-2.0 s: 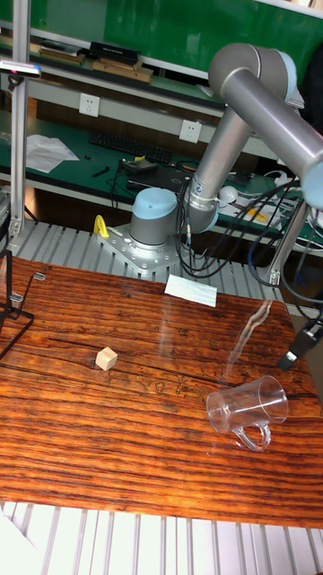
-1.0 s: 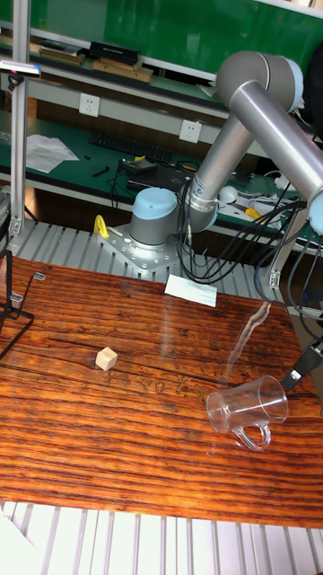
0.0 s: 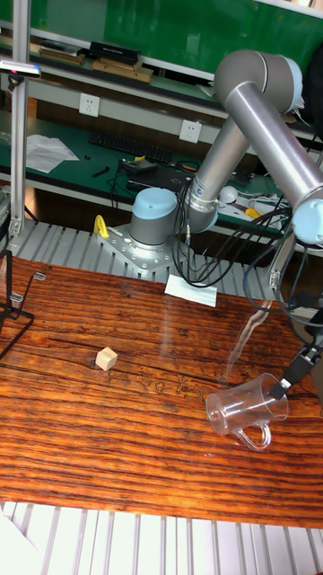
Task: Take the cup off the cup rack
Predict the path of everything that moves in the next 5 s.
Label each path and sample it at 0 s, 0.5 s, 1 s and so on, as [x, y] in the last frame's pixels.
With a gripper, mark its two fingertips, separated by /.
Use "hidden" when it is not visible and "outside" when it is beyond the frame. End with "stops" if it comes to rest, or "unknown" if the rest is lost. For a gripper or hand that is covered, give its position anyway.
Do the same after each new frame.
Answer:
clear plastic cup with handle: [246, 408] [245, 410] [244, 412] [243, 414] [243, 415] [242, 416] [242, 419] stops
black two-finger gripper: [272, 392]/[276, 397] [272, 390]/[276, 397] [271, 389]/[276, 397] [269, 394]/[272, 404] [266, 398]/[270, 409] [266, 399]/[271, 410] [266, 401]/[270, 412] [265, 402]/[269, 413] [261, 403]/[267, 413] stops

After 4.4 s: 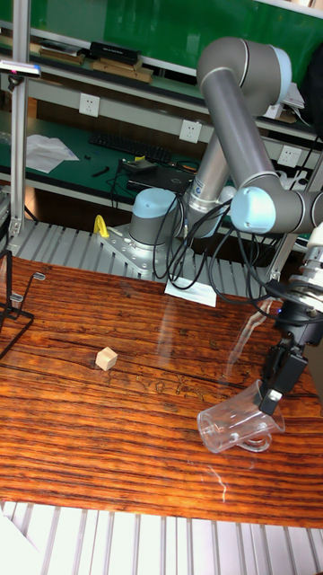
clear plastic cup with handle: [240, 420] [241, 419] [241, 418] [242, 418] [242, 418] [241, 416] [240, 414] [239, 412] [239, 413] [238, 416] [237, 418]
black two-finger gripper: [258, 404]/[265, 413] [260, 404]/[267, 414] [261, 404]/[269, 414] [263, 405]/[272, 416] [265, 406]/[275, 417] [267, 405]/[277, 417] [268, 405]/[279, 417] [269, 405]/[279, 417] [266, 405]/[277, 418] [261, 405]/[276, 419] [256, 405]/[274, 419]

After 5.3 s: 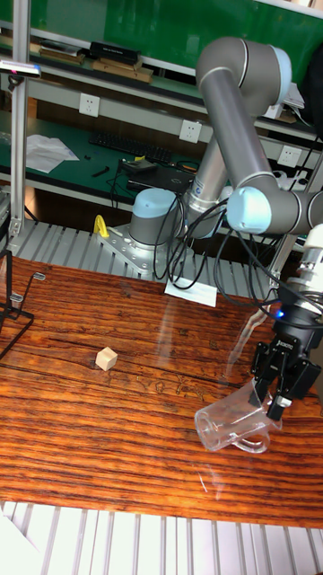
clear plastic cup with handle: [237, 419] [234, 419] [231, 418] [230, 418] [230, 419] [230, 419] [230, 419] [232, 416] [231, 413] [229, 410] [228, 407]
black two-finger gripper: [254, 405]/[273, 419] [248, 403]/[268, 416] [241, 401]/[263, 413] [239, 400]/[261, 412] [237, 400]/[260, 411] [236, 400]/[259, 410] [235, 400]/[258, 410] [237, 399]/[263, 411] [237, 398]/[265, 410] [238, 397]/[267, 410] [238, 395]/[267, 410]

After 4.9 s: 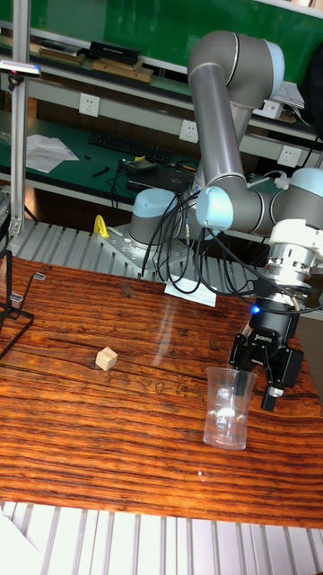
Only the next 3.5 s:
clear plastic cup with handle: [228, 407] [229, 407] [229, 408] [230, 409] [231, 414] [234, 422] [236, 431] [238, 436]
black two-finger gripper: [238, 395]/[267, 410] [239, 396]/[268, 410] [240, 396]/[269, 410] [241, 398]/[270, 412] [243, 401]/[272, 416] [251, 410]/[281, 426] [256, 420]/[287, 436] [257, 428]/[288, 441]

